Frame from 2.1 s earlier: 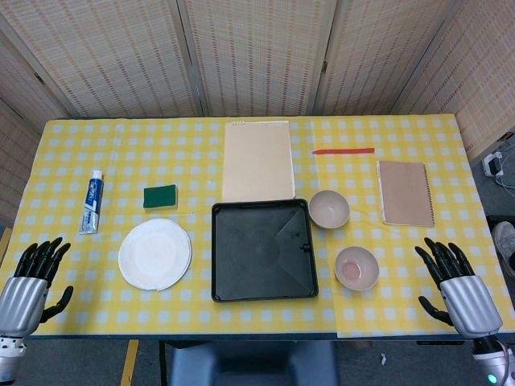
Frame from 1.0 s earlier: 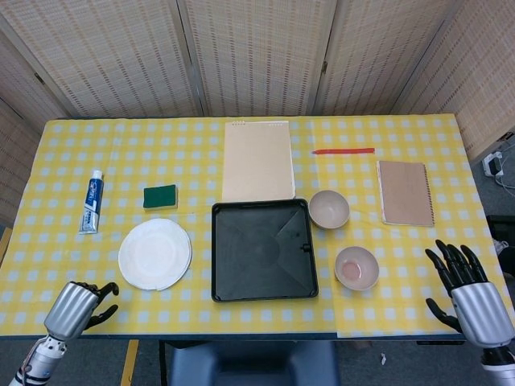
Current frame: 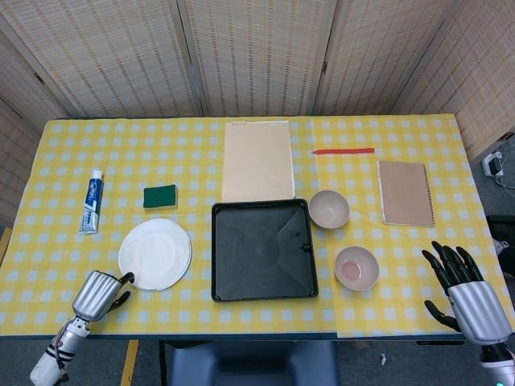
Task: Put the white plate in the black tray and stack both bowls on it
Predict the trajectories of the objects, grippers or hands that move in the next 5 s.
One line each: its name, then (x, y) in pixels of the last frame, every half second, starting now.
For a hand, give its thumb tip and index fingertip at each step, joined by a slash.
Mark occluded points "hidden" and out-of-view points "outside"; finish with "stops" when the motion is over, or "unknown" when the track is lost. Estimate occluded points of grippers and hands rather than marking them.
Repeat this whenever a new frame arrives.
white plate: (154, 254) (154, 254) (155, 253) (159, 250) (158, 248) (150, 238) (189, 242) (235, 253) (250, 254) (259, 252) (258, 253)
left robot hand: (129, 292)/(132, 281) (134, 288)/(137, 278) (138, 286)/(141, 276) (145, 283)/(145, 278) (144, 281)/(144, 277) (137, 279)/(136, 274) (173, 281)/(173, 277) (215, 286)/(216, 281) (231, 283)/(233, 280) (241, 279)/(245, 273) (232, 282)/(255, 253)
right robot hand: (426, 301)/(422, 250) (426, 301)/(422, 250) (426, 300)/(423, 249) (426, 299)/(423, 249) (424, 300)/(420, 249) (421, 303)/(417, 253) (426, 305)/(423, 255) (431, 302)/(430, 252) (436, 302)/(437, 250) (445, 299)/(448, 247) (439, 302)/(440, 250)

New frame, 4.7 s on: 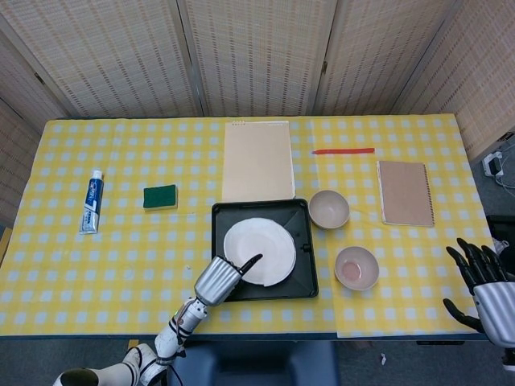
beige bowl with pink bottom: (356, 269) (356, 269) (356, 269) (356, 269) (356, 269) (356, 269) (352, 266) (338, 262) (301, 258) (268, 254) (261, 252)
left robot hand: (241, 279)/(262, 255) (227, 284)/(251, 251) (146, 286)/(157, 244) (92, 298)/(85, 253) (72, 296)/(60, 249) (63, 294)/(53, 249) (63, 294)/(54, 249) (61, 293)/(52, 249) (57, 292)/(47, 247) (49, 289)/(36, 245) (43, 289)/(28, 244)
right robot hand: (443, 299)/(447, 247) (436, 304)/(436, 253) (416, 312)/(406, 263) (401, 307)/(393, 289) (380, 300)/(371, 284) (364, 291)/(359, 282) (362, 288)/(359, 282) (351, 284)/(350, 280) (317, 278)/(315, 274) (282, 270)/(280, 266) (278, 267)/(263, 251)

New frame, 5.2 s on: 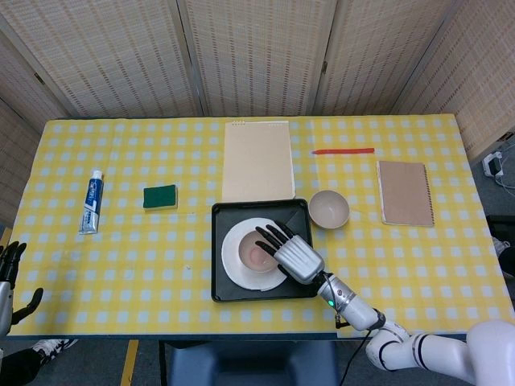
plain beige bowl: (329, 209) (329, 209) (329, 209) (329, 209) (329, 209) (327, 210) (318, 215) (284, 235) (266, 244) (257, 248) (256, 249)
left robot hand: (42, 289)/(26, 244) (43, 289)/(26, 244) (50, 292)/(34, 246) (54, 295)/(39, 248) (49, 294)/(34, 247) (49, 294)/(34, 247) (51, 295)/(36, 248) stops
right robot hand: (278, 266)/(256, 242) (299, 257)/(273, 227) (326, 245)/(311, 217) (348, 231)/(342, 219) (341, 234)/(336, 224) (329, 232)/(329, 228) (325, 236)/(325, 233) (299, 255)/(295, 251) (281, 263)/(277, 258) (273, 266)/(270, 261) (274, 263)/(270, 258)

